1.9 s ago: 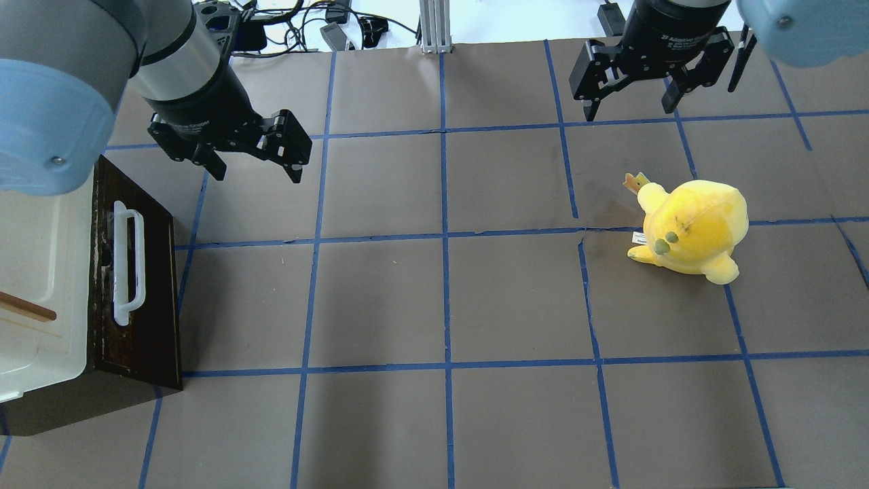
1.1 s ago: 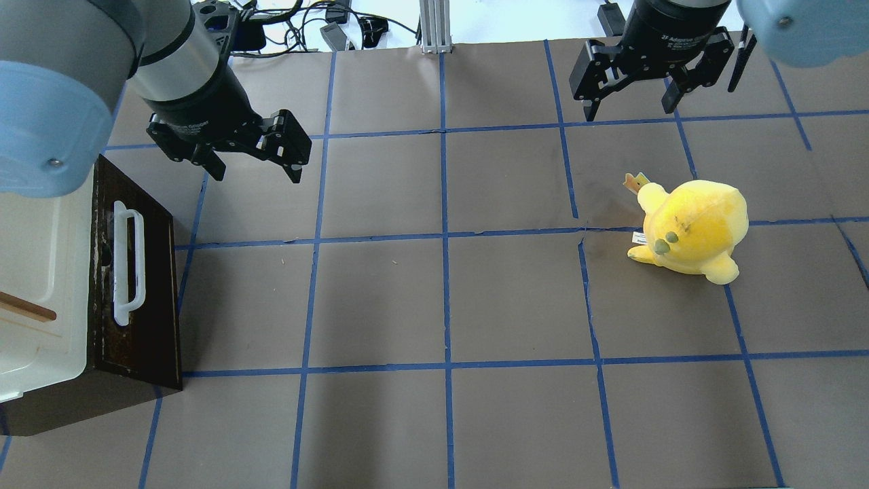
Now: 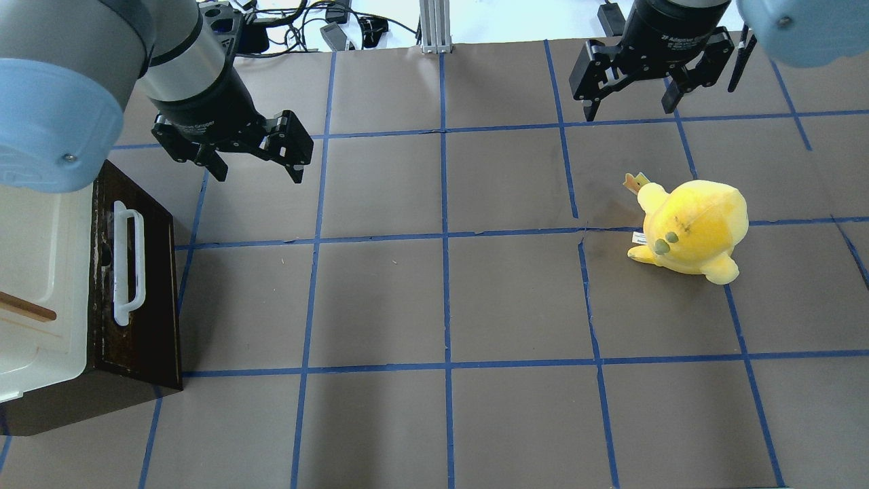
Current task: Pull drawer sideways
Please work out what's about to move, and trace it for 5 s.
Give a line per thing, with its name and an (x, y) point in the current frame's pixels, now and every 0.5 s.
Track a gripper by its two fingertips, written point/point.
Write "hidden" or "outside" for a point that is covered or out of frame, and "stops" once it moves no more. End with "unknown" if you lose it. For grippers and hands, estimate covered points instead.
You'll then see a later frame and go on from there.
robot's left gripper: (229, 178)/(298, 178) (225, 191)/(294, 197) (186, 224)/(254, 242) (160, 233)/(218, 263) (158, 226)/(203, 263) (153, 219)/(194, 255) (136, 218)/(175, 254) (128, 241)/(166, 276) (122, 248)/(158, 282) (121, 257)/(146, 279) (126, 264)/(137, 273)

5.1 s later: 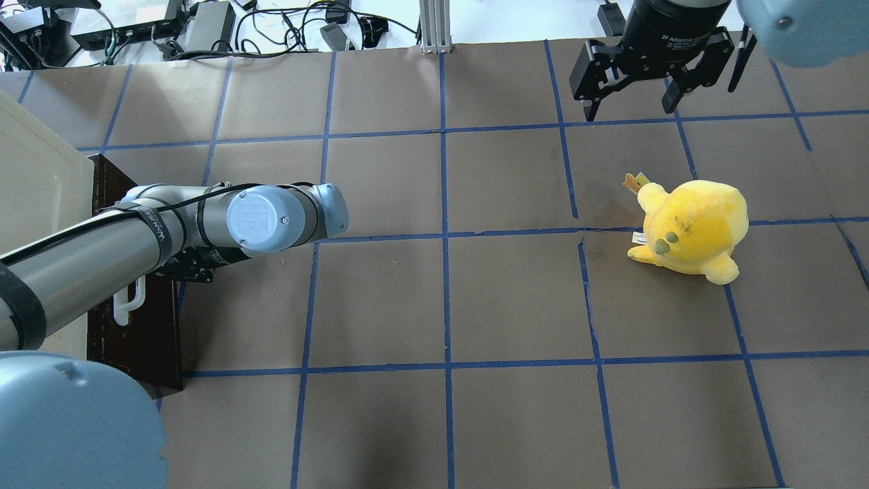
brown wooden drawer with white handle: (71, 272) (71, 270) (72, 270) (74, 270) (77, 270) (83, 269) (90, 269) (96, 267) (104, 266) (111, 265) (116, 264)
robot's left gripper: (126, 264)/(136, 273) (126, 261)/(137, 270) (127, 260)/(138, 269) (128, 259)/(139, 268) (131, 259)/(142, 267) (139, 256)/(149, 264) (146, 254)/(156, 263) (151, 252)/(161, 261) (161, 247)/(170, 256) (168, 244)/(177, 253) (176, 240)/(185, 248)

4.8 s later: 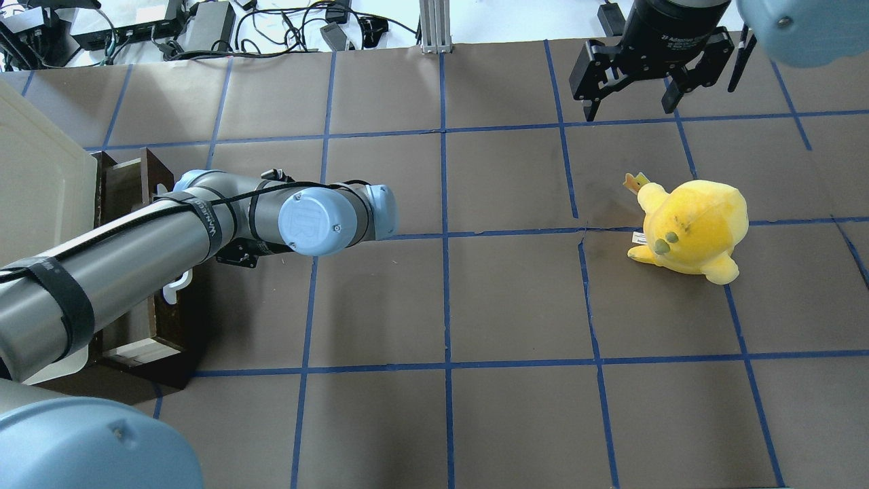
brown wooden drawer with white handle: (115, 264) (116, 265) (119, 266) (119, 266) (119, 266) (118, 266) (124, 265) (131, 265) (136, 264) (141, 264) (145, 264)
robot's left gripper: (174, 241)/(183, 250) (182, 237)/(191, 246) (185, 239)/(190, 244) (174, 229)/(197, 251) (163, 238)/(186, 257) (165, 245)/(177, 256) (173, 244)/(183, 252) (182, 242)/(191, 249) (191, 240)/(200, 248) (193, 240)/(203, 248) (180, 231)/(213, 255)

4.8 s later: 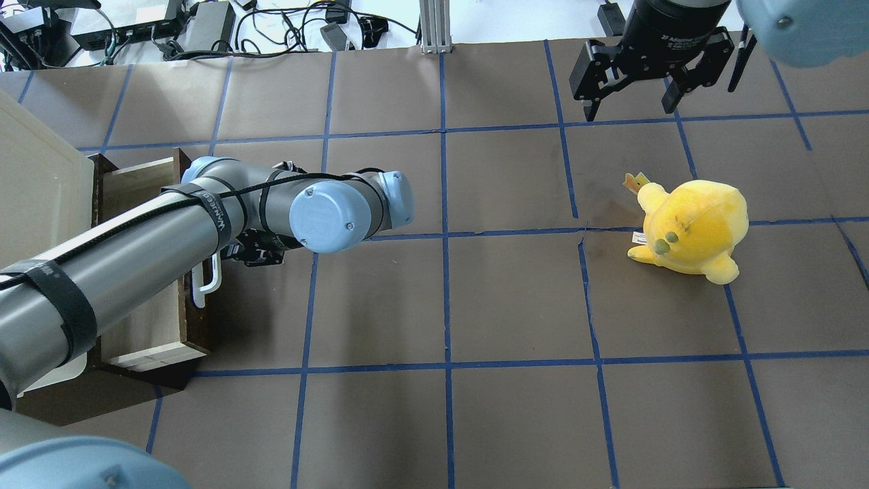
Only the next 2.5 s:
robot's left gripper: (185, 235)/(209, 254) (179, 223)/(232, 247) (212, 198)/(280, 210) (236, 187)/(310, 189) (244, 181)/(316, 178) (222, 176)/(294, 169)

